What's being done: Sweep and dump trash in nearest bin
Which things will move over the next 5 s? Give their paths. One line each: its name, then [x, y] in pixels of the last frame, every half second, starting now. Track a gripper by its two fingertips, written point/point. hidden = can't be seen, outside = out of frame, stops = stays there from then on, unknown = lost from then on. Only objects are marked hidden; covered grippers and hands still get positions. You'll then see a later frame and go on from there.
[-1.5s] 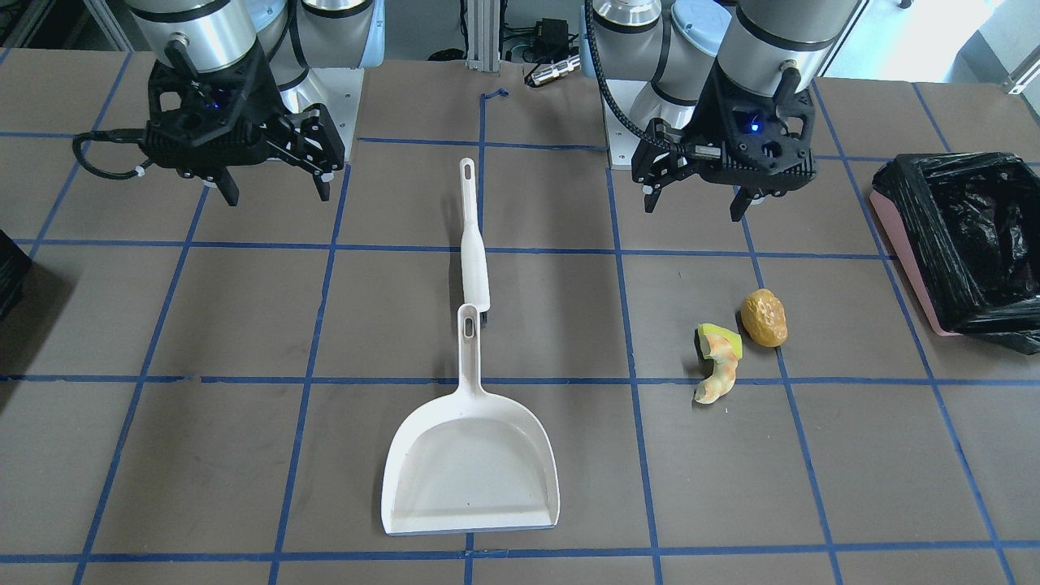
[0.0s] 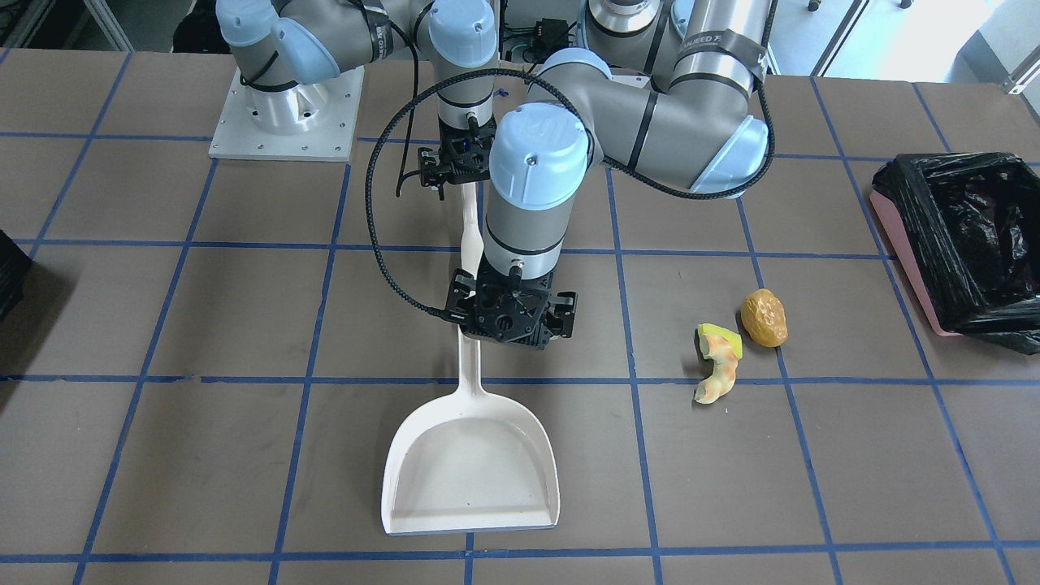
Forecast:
white dustpan: [471, 452] [471, 452] [471, 452] [471, 452] [463, 454] [443, 458] [422, 463] [518, 447] [669, 423] [776, 395] [827, 361]
white hand brush: [473, 247] hidden hidden hidden [477, 242] [451, 229] [424, 217] [425, 223] [429, 233] [447, 247] [484, 264]
robot's left gripper: [539, 339]/[473, 326] [507, 355]/[447, 339] [497, 356]/[443, 341] [490, 349]/[440, 335] [481, 339]/[450, 330] [475, 337]/[455, 331] [485, 347]/[464, 340] [593, 362]/[571, 353] [753, 333]/[730, 318] [922, 307]/[903, 289] [1009, 304]/[994, 284]
robot's right gripper: [491, 190]/[441, 198] [487, 192]/[448, 198] [482, 196]/[453, 200] [474, 198]/[460, 200] [464, 182]/[450, 183] [453, 164]/[438, 162] [447, 164]/[432, 160] [453, 177]/[437, 173] [457, 183]/[442, 179] [472, 189]/[457, 185] [500, 203]/[485, 199]

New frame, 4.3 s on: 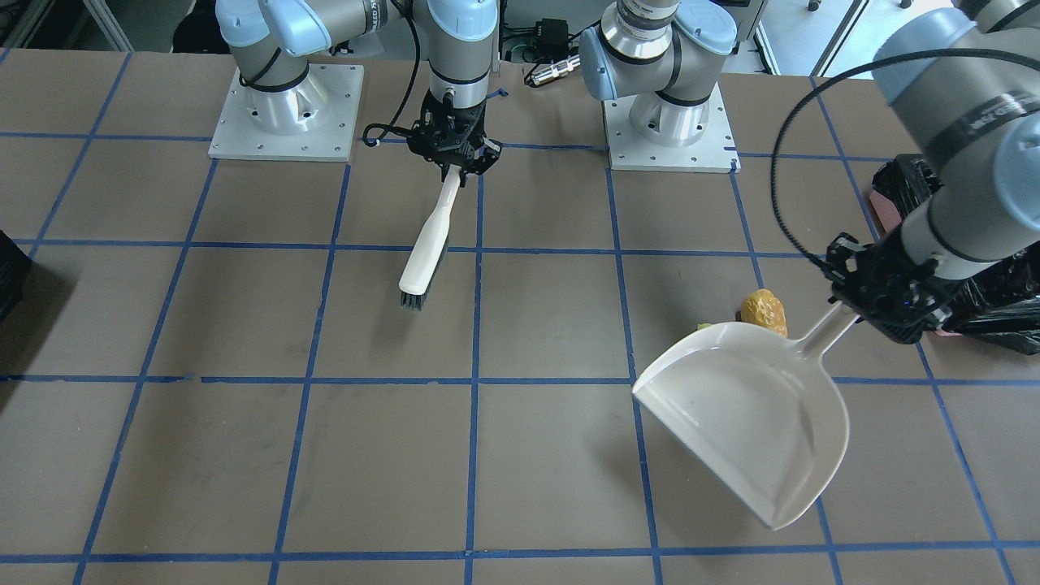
white dustpan: [754, 409] [805, 376] [856, 342] [875, 326] [863, 327] [851, 328] [848, 333] stops
white hand brush: [431, 239] [468, 257] [505, 274] [546, 289] [591, 302] [634, 314] [654, 314] [673, 314] [701, 316] [736, 321] [771, 326]
brown potato: [764, 318] [764, 318] [764, 318] [764, 318] [764, 318] [764, 318] [764, 318] [764, 318] [770, 315] [782, 309] [794, 304]
yellow sponge: hidden hidden [718, 341] [718, 341] [718, 341] [718, 341] [718, 341] [718, 341] [737, 343] [771, 346] [805, 349]
curved pale croissant: hidden hidden [718, 375] [718, 375] [718, 375] [718, 375] [718, 375] [718, 375] [735, 378] [766, 382] [797, 386]
robot's left gripper: [852, 316]/[831, 299] [987, 305]/[970, 286] [1013, 310]/[1001, 290] [998, 317]/[990, 298] [981, 322]/[974, 303] [970, 328]/[963, 308] [966, 335]/[960, 316] [959, 338]/[952, 319] stops
robot's right gripper: [462, 185]/[447, 181] [488, 196]/[472, 192] [520, 213]/[504, 209] [590, 240]/[575, 233] [648, 258]/[634, 251] [670, 260]/[656, 253] [691, 247]/[677, 240] [706, 256]/[692, 249] [716, 259]/[702, 254] [734, 263]/[719, 263] [758, 268]/[743, 272]

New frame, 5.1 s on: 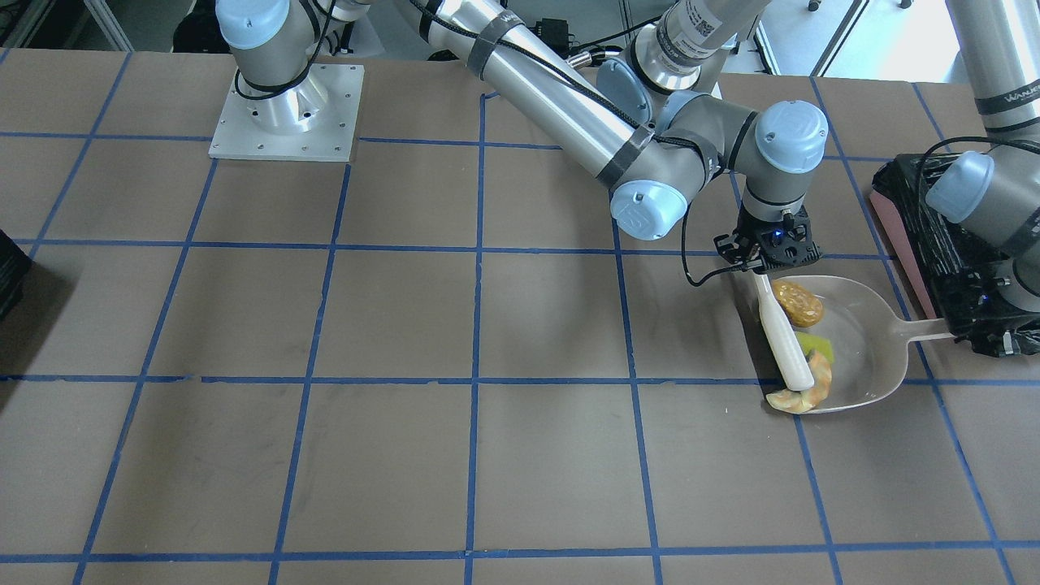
white dustpan: [843, 340] [843, 340] [851, 336] [873, 326] [895, 316] [925, 295] [974, 248] [1010, 217] [1024, 212] [1037, 205] [1037, 187]
white hand brush: [778, 327] [803, 327] [784, 325] [681, 322] [578, 318] [502, 311] [485, 296] [476, 284] [480, 278] stops
brown potato: [796, 302] [804, 301] [815, 297] [833, 286] [851, 274] [880, 253] [935, 208] [979, 180] [1003, 177] [1019, 183] [991, 226]
yellow sponge: [812, 349] [830, 346] [848, 341] [868, 332] [887, 322] [917, 301] [974, 254] [1009, 224] hidden hidden hidden
curved pale croissant: [804, 387] [814, 387] [830, 383] [856, 372] [882, 362] [917, 340] [973, 292] [1008, 262] hidden hidden hidden
robot's left gripper: [956, 340]/[949, 321] [956, 340]/[949, 321] [956, 340]/[949, 322] [948, 342]/[941, 324] [957, 335]/[949, 316] outside/[1034, 273] outside outside outside outside outside
robot's right gripper: [761, 270]/[746, 275] [764, 270]/[751, 278] [773, 252]/[758, 258] [728, 273]/[711, 277] [609, 264]/[591, 264] [507, 237]/[491, 235] [486, 226]/[471, 225] [489, 217]/[474, 216] stops

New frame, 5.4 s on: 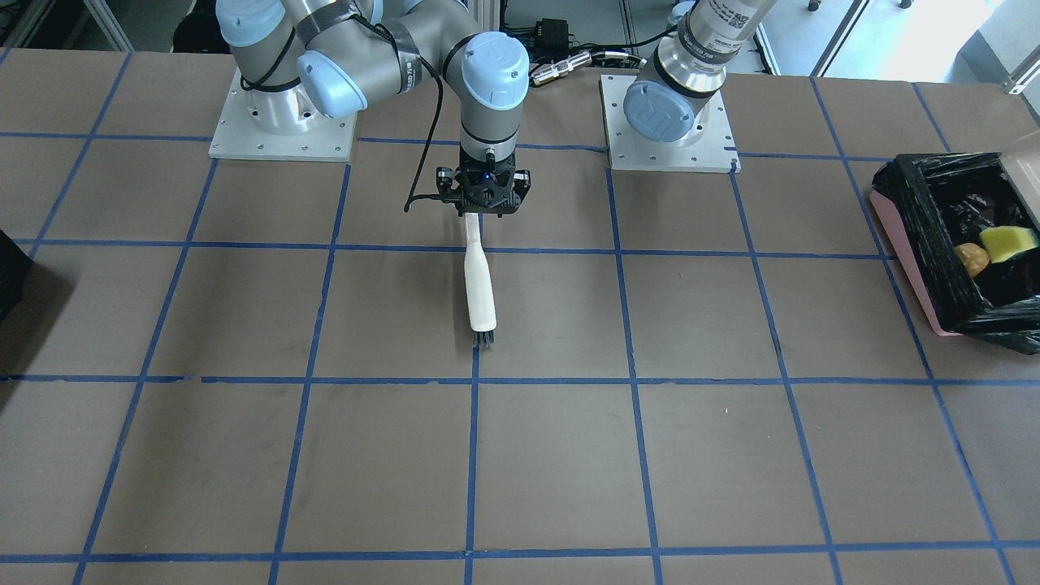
white dustpan: [1037, 172] [1038, 172] [1028, 233] [1016, 301] [967, 369] [858, 409] [706, 427] [554, 445] [505, 451] [479, 454] [460, 457]
yellow sponge: [1008, 242] [1015, 264] hidden hidden [1016, 267] stops
robot's left gripper: outside outside outside outside outside/[1013, 254] [840, 285]/[811, 279] [646, 303]/[621, 300] [544, 313]/[520, 312] [501, 326]/[479, 325] [487, 331]/[465, 329] [484, 340]/[463, 337]
robot's right gripper: [497, 216]/[460, 214] [502, 220]/[459, 219] [508, 224]/[458, 224] [490, 191]/[428, 190] [396, 197]/[319, 197] [328, 184]/[245, 181] [325, 178]/[241, 174] stops

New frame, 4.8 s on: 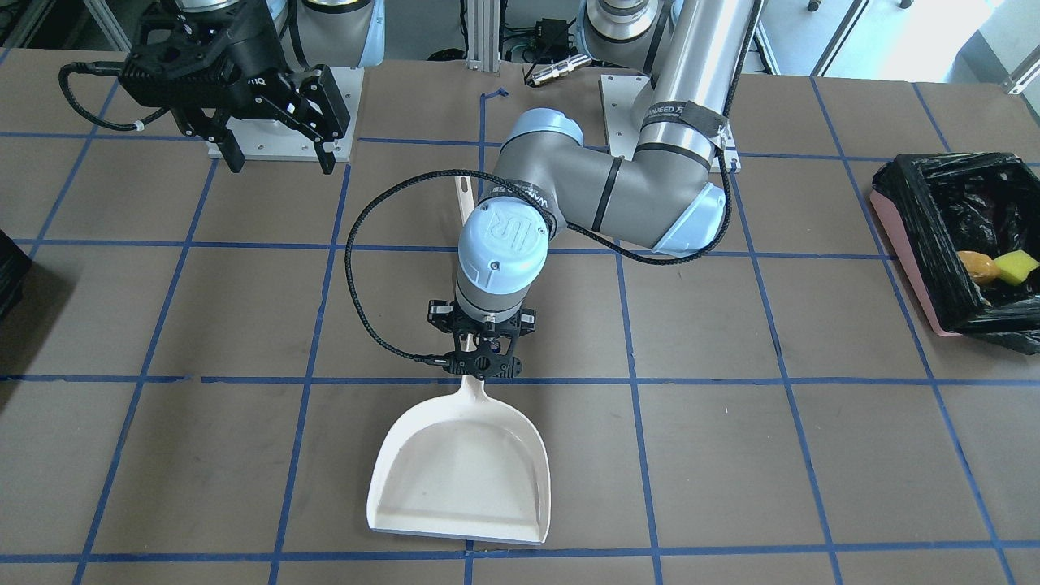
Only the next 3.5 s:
robot's left gripper: [486, 338]/[464, 335] [483, 339]/[462, 336] [495, 331]/[446, 326] [529, 305]/[465, 305] [602, 286]/[533, 287] [720, 236]/[643, 228] [765, 188]/[688, 177] [763, 181]/[686, 172]

